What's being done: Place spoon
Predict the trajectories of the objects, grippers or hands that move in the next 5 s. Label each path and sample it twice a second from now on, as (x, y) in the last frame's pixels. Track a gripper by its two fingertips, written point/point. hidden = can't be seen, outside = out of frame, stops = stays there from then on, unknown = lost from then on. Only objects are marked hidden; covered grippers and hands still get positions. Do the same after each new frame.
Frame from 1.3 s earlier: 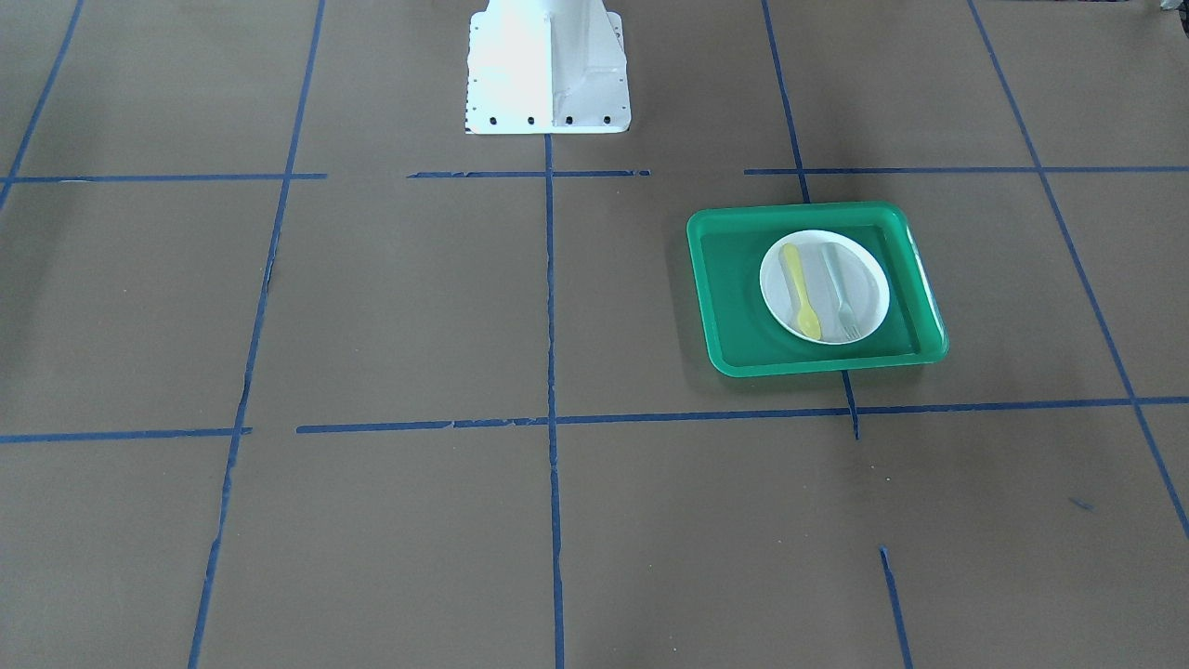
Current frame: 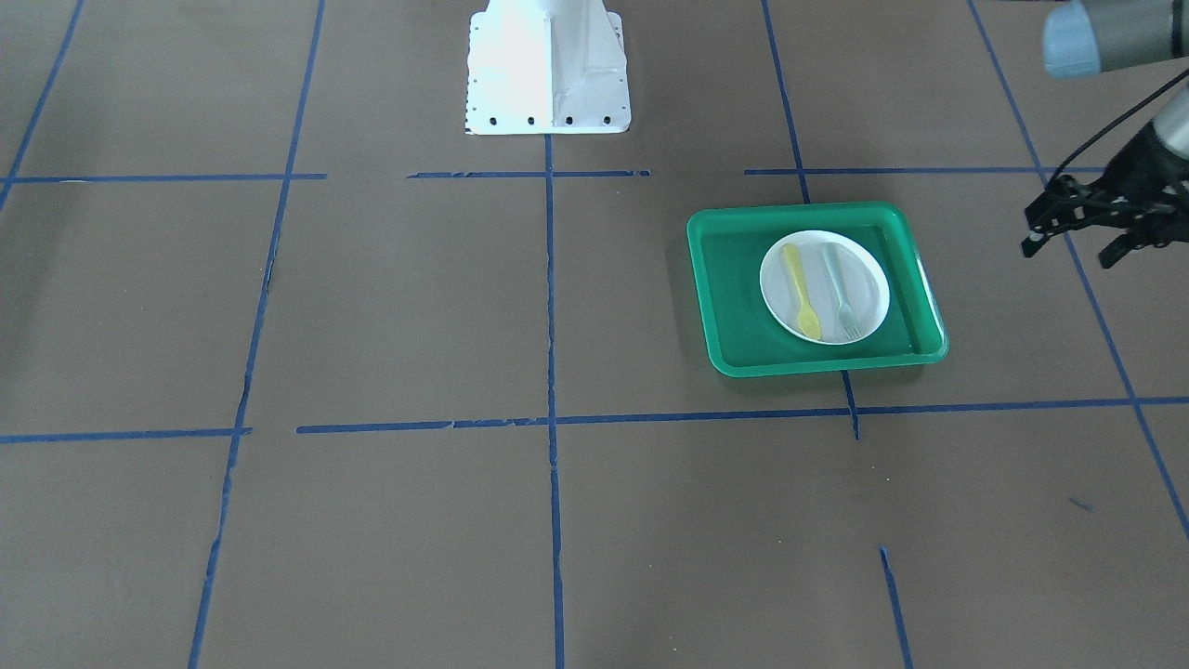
yellow plastic spoon: (803, 294) (803, 294) (803, 294) (803, 294) (803, 294) (803, 294) (803, 294) (800, 290) (791, 286) (752, 286) (739, 290)
robot's left gripper: (1100, 266)/(1026, 255) (905, 281)/(841, 272) (853, 290)/(793, 287) (829, 300)/(778, 299) (818, 303)/(784, 302) (817, 304)/(787, 304) (813, 304)/(791, 304) (809, 302)/(799, 302) (792, 296)/(783, 297) (744, 295)/(735, 296) (756, 291)/(720, 295)

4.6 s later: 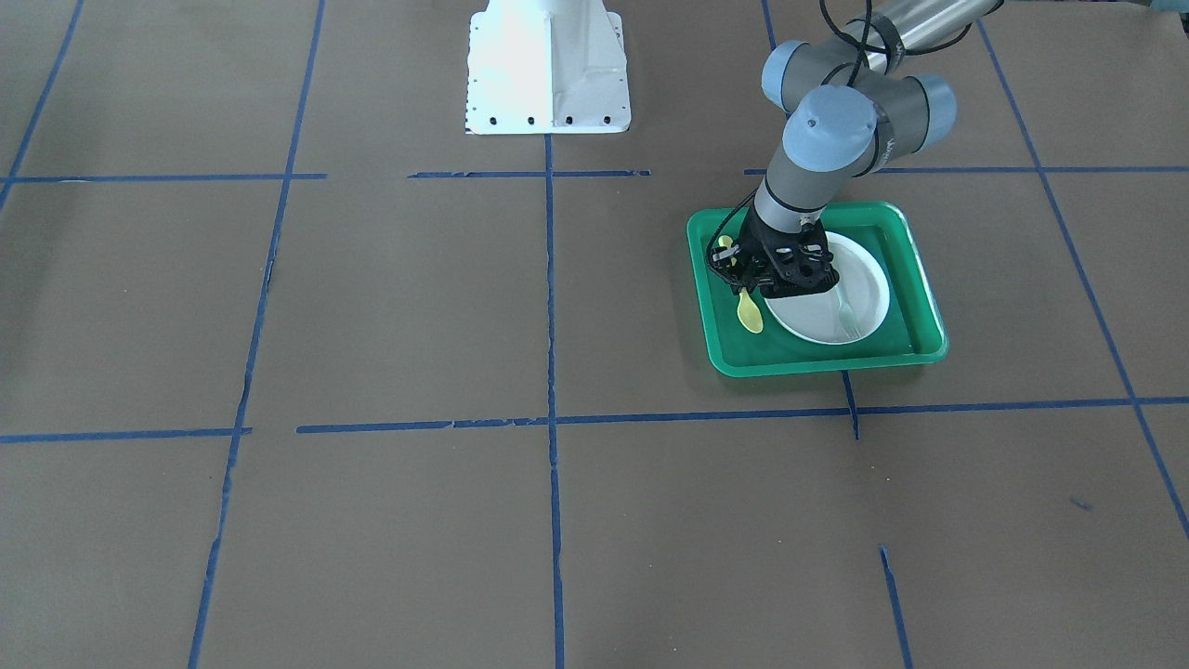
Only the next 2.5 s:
robot's left gripper: (743, 295)/(733, 296) (765, 286)/(713, 290) (878, 294)/(810, 291) outside/(1128, 268) outside outside

